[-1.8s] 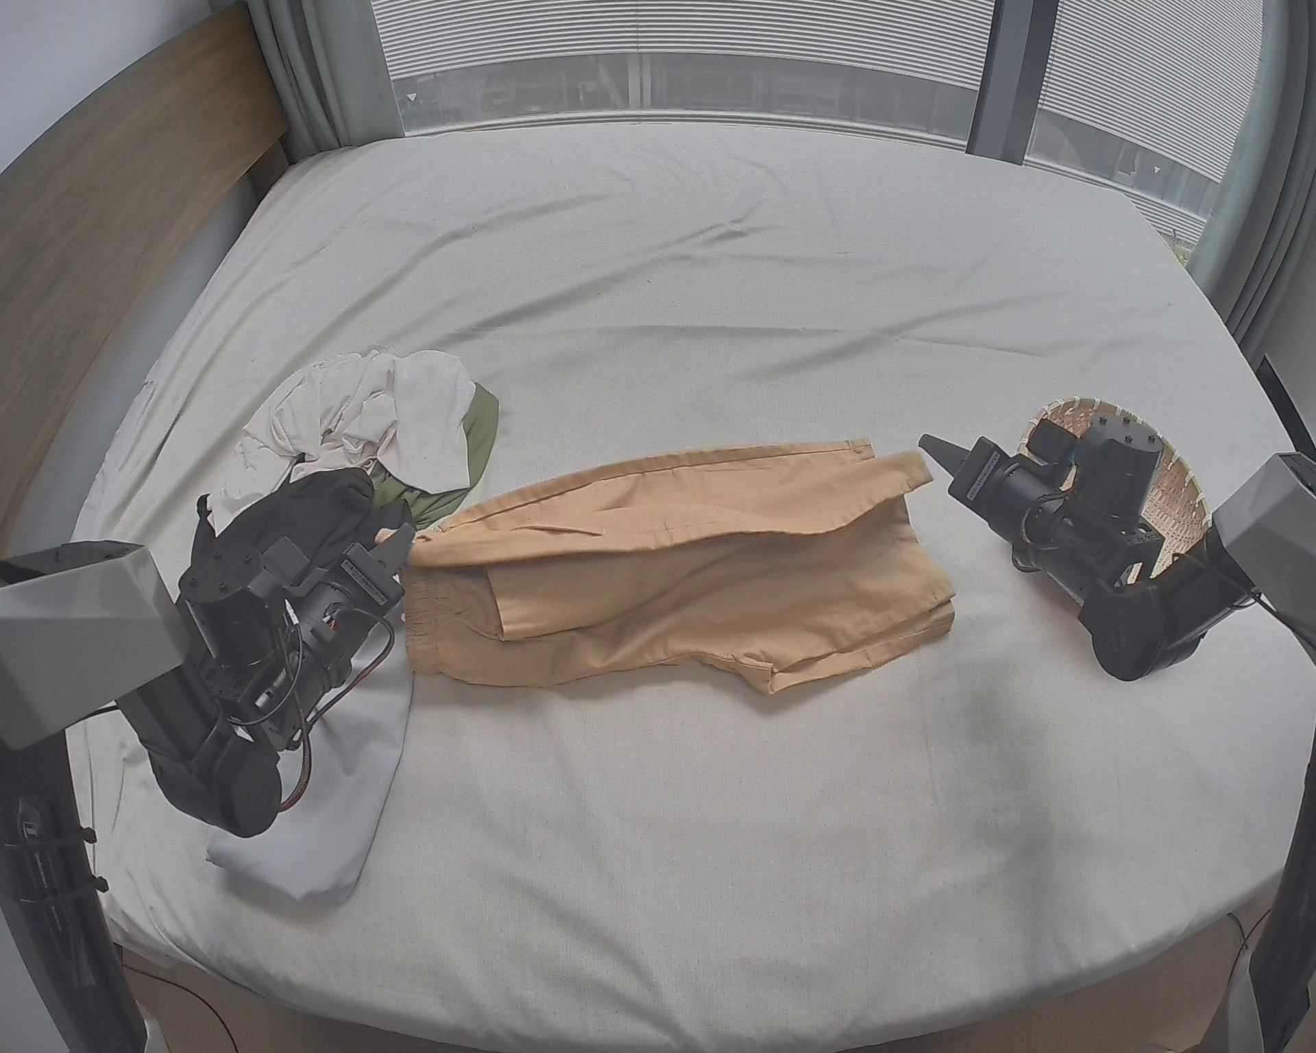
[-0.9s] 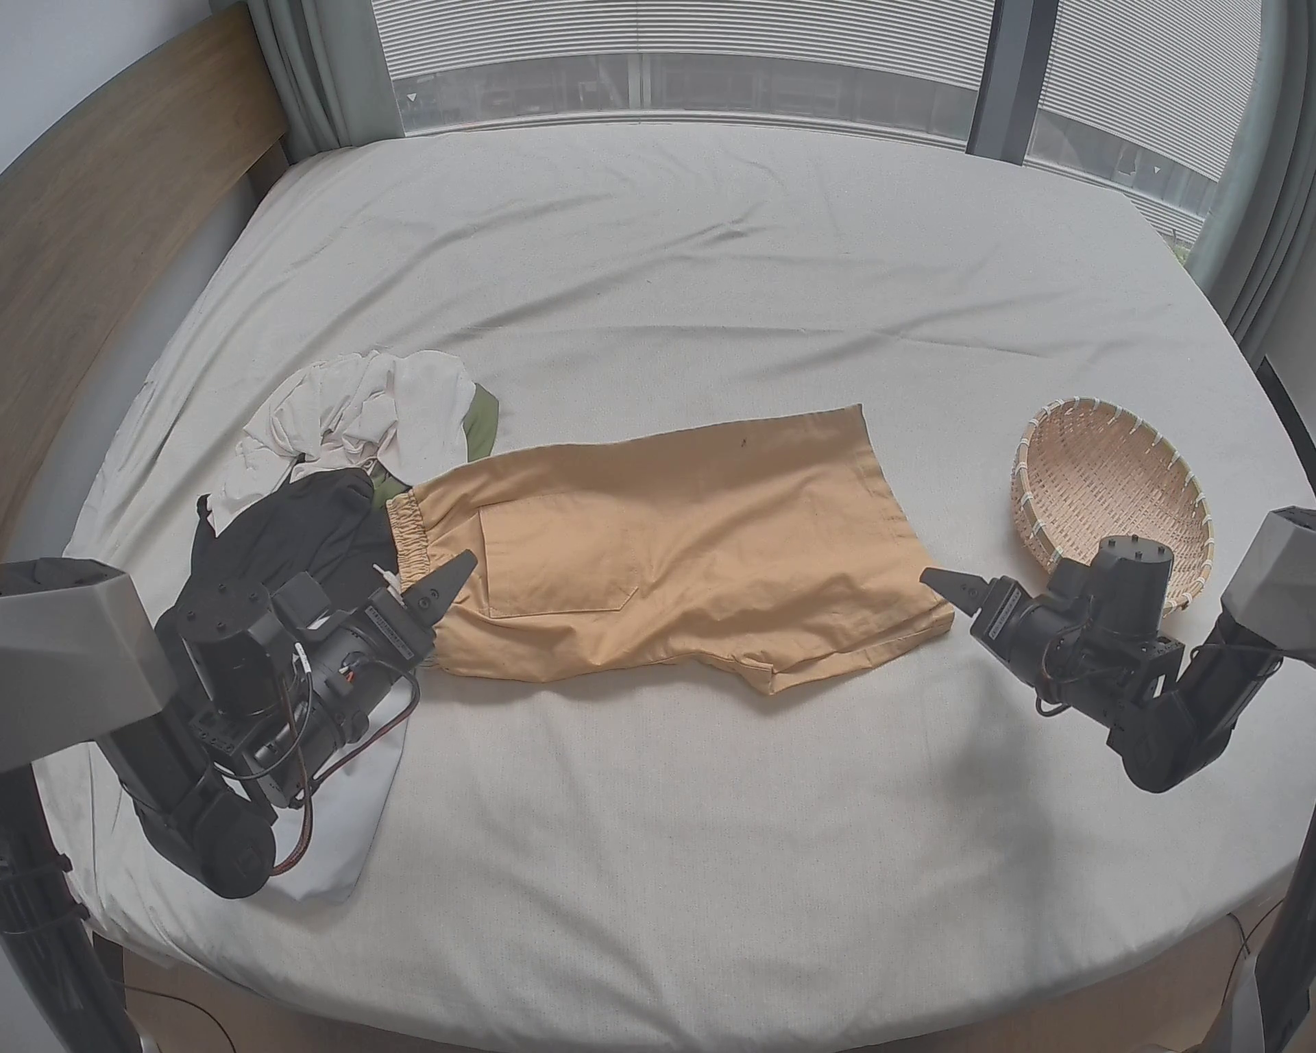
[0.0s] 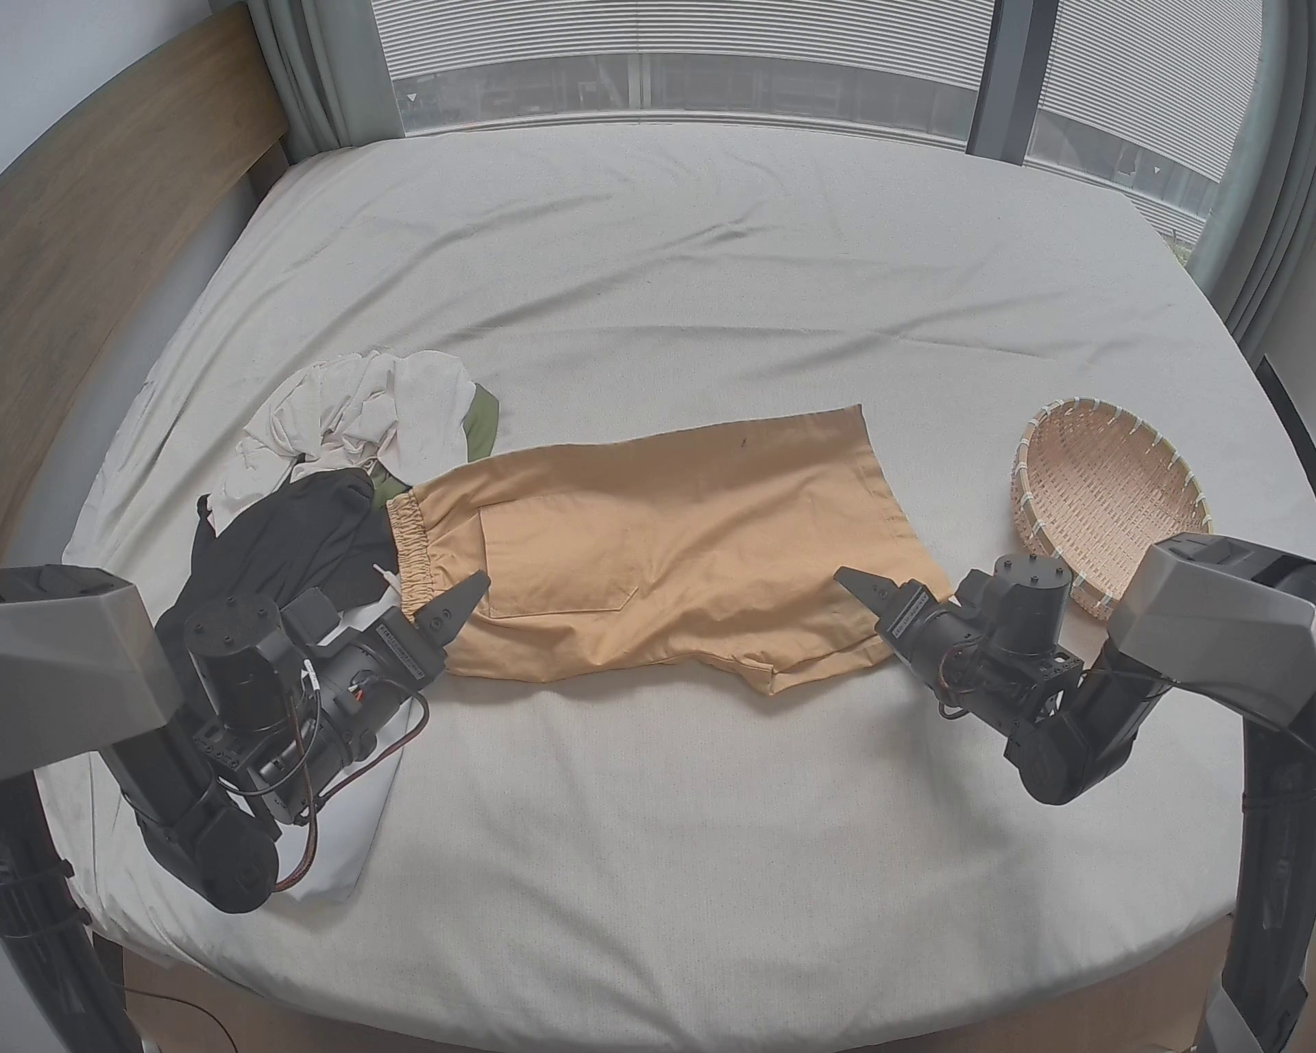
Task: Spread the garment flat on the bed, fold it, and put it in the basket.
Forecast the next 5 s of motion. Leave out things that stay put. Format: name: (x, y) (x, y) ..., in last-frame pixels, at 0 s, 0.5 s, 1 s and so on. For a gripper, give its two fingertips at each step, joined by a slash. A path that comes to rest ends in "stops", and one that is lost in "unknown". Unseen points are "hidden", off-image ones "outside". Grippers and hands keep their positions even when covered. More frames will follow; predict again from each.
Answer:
tan shorts: (683, 557) (691, 567) (729, 599) (748, 611) (748, 611) (743, 613) (718, 614) (693, 615) (658, 627) (709, 627) (761, 627)
robot's left gripper: (419, 625)/(482, 579) (415, 631)/(479, 587) (402, 641)/(464, 596) (427, 684)/(490, 644) (476, 681)/(533, 641) (506, 649)/(559, 611) (524, 638)/(531, 633) (446, 614)/(452, 607) (423, 596)/(430, 589) (580, 516)/(588, 510) (730, 547)/(739, 543)
robot's right gripper: (844, 574)/(882, 616) (869, 610)/(871, 613) (960, 649)/(962, 652) (922, 637)/(968, 674) (931, 633)/(980, 674) (947, 630)/(994, 673) (947, 623)/(994, 666) (942, 584)/(987, 630) (923, 579)/(970, 624) (925, 573)/(972, 619) (933, 563)/(979, 613)

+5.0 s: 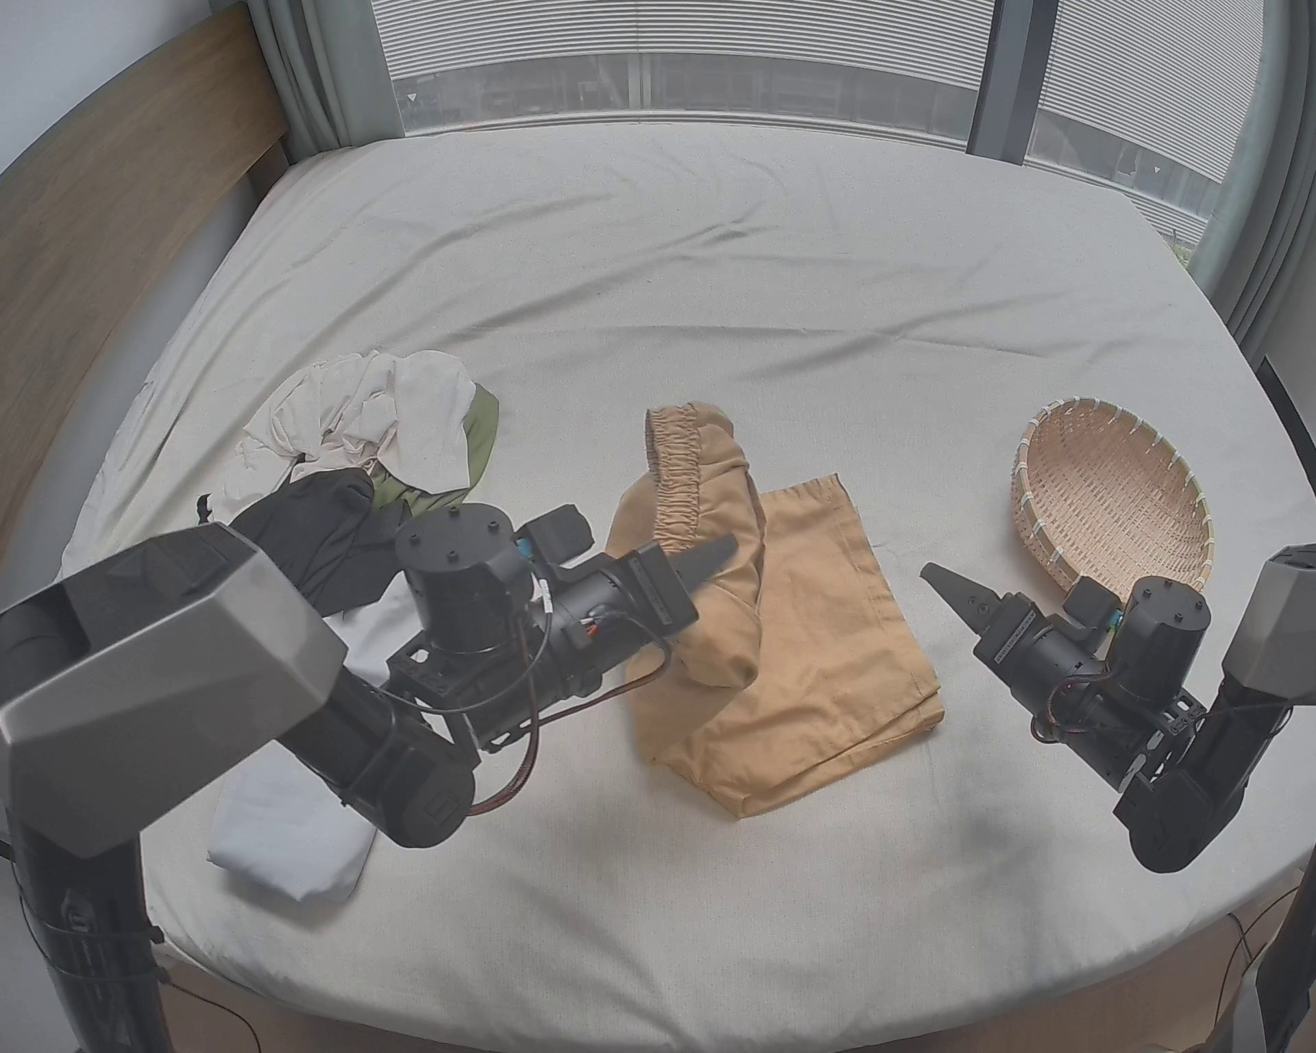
tan shorts: (761, 627) (773, 638) (773, 646) (773, 646) (773, 646) (773, 643) (784, 634) (802, 621) (862, 511) (976, 413) (1062, 396)
robot's left gripper: (730, 547)/(739, 543) (735, 570)/(805, 542) (693, 601)/(775, 581) (574, 632)/(650, 610) (503, 648)/(575, 624) (445, 684)/(515, 660) (422, 700)/(496, 684) (418, 696)/(492, 681) (419, 675)/(493, 659) stops
robot's right gripper: (933, 563)/(979, 613) (938, 567)/(982, 617) (925, 635)/(974, 680) (890, 685)/(939, 730) (833, 648)/(882, 692) (845, 665)/(854, 674) (850, 565)/(858, 574) (858, 518)/(865, 526) (917, 393)/(926, 403) (1051, 268)/(1060, 282) (1133, 309)/(1141, 321)

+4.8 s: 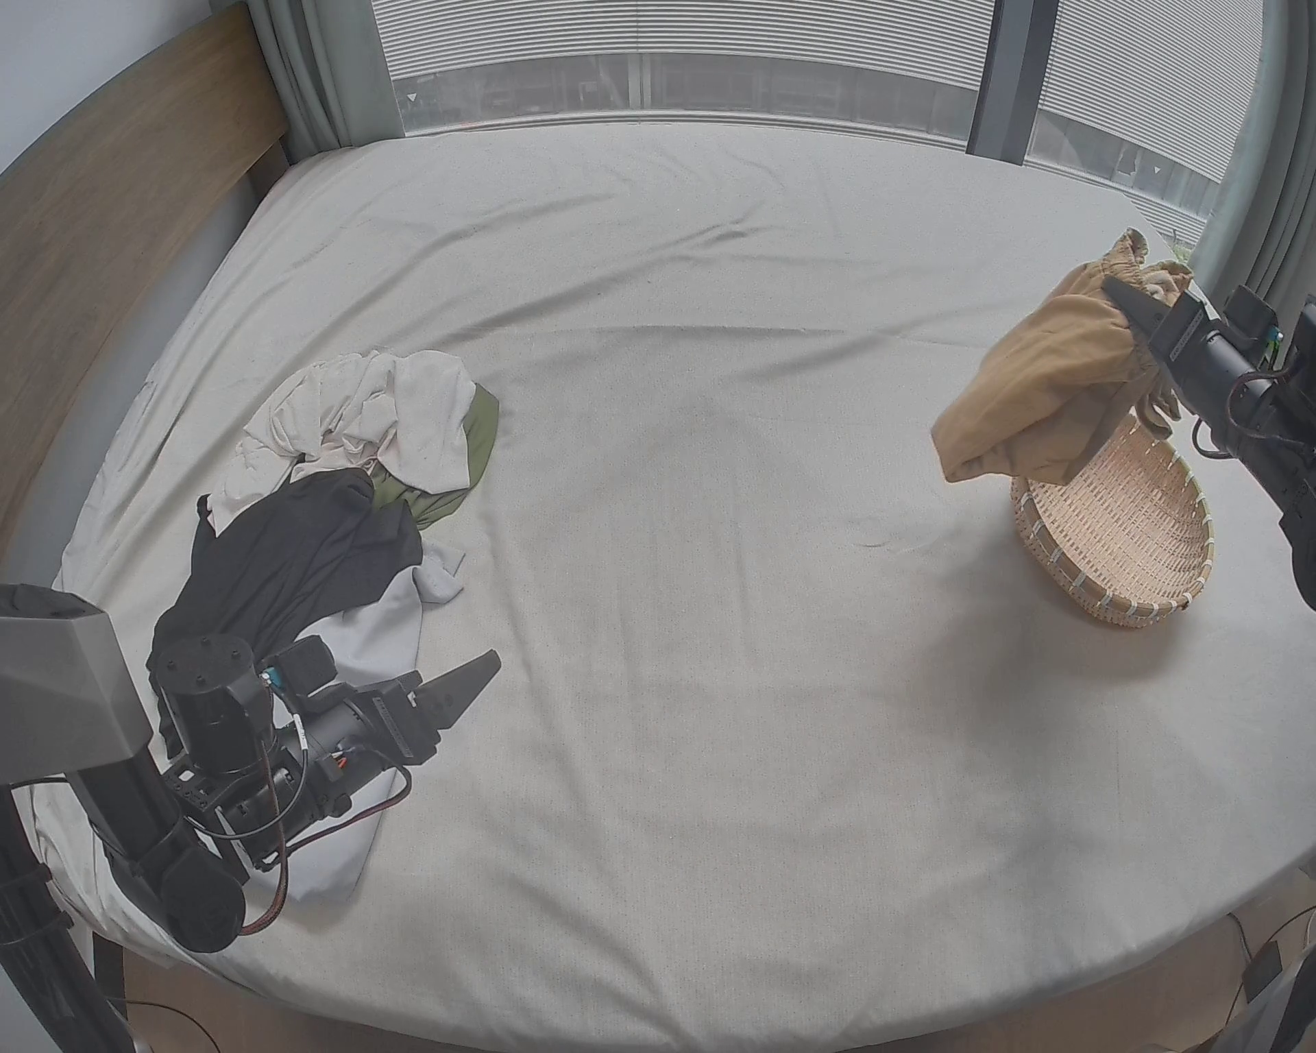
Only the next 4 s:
tan shorts: (1059, 378) (1066, 422) (1073, 465) (1065, 493) (1060, 516) stops
robot's left gripper: (419, 676)/(494, 660) (420, 677)/(496, 662) (421, 682)/(496, 667) (425, 681)/(501, 667) (439, 676)/(517, 666) (437, 673)/(534, 706) (341, 669)/(433, 725) (167, 706)/(236, 749) (130, 878)/(210, 955)
robot's right gripper: (1122, 286)/(1130, 298) (1140, 349)/(1150, 358) (1120, 372)/(1169, 415) (1179, 404)/(1230, 449) (1138, 436)/(1187, 472) (1095, 670)/(1132, 617) (1193, 915)/(1223, 795) (1262, 927)/(1305, 804) (1232, 897)/(1302, 823)

